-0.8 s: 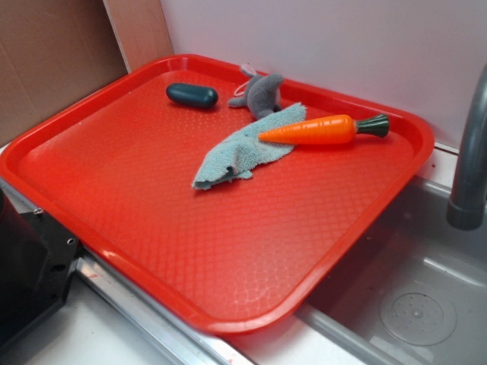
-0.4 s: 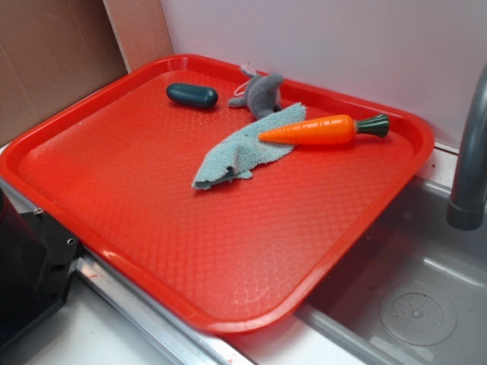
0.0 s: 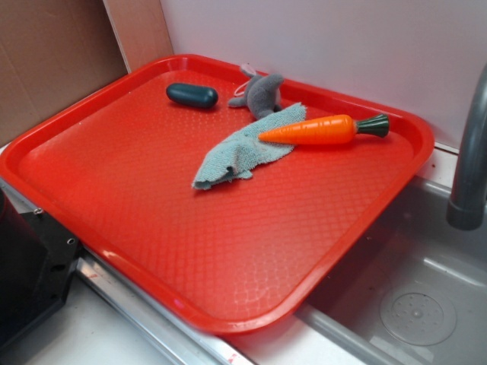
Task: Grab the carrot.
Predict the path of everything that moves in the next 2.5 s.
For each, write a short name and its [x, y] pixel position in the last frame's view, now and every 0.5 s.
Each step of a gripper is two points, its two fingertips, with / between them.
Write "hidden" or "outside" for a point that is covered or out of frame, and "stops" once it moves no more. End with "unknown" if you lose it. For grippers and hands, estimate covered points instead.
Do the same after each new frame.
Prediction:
orange toy carrot: [324, 130] [324, 130] [324, 130] [325, 132] [312, 120] [278, 87]
robot's right gripper: outside/[88, 6] [174, 24]/[205, 46] [269, 85]/[294, 110] [317, 132]/[336, 160] [324, 143]/[339, 165] [287, 103]/[308, 124]

